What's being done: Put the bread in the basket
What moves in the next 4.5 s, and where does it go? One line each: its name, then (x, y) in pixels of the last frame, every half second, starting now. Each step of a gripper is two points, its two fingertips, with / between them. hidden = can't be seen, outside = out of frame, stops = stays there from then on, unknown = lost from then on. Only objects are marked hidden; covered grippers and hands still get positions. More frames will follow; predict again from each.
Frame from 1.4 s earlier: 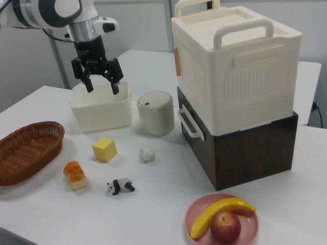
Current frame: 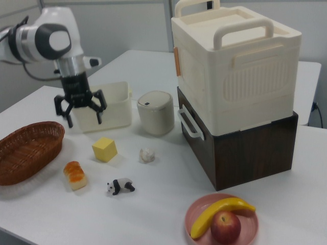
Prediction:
golden bread roll: (75, 175) (75, 175) (75, 175) (76, 174) (76, 172) (66, 144) (48, 133) (20, 139) (19, 149) (17, 160)
gripper: (102, 123)/(75, 127) (88, 153)/(61, 161) (87, 165)/(61, 173) (89, 176)/(65, 184) (82, 177)/(77, 179) (83, 152)/(80, 153) (45, 133)/(42, 134) (25, 137)/(17, 141) (32, 128)/(8, 137) (73, 110)/(51, 116)

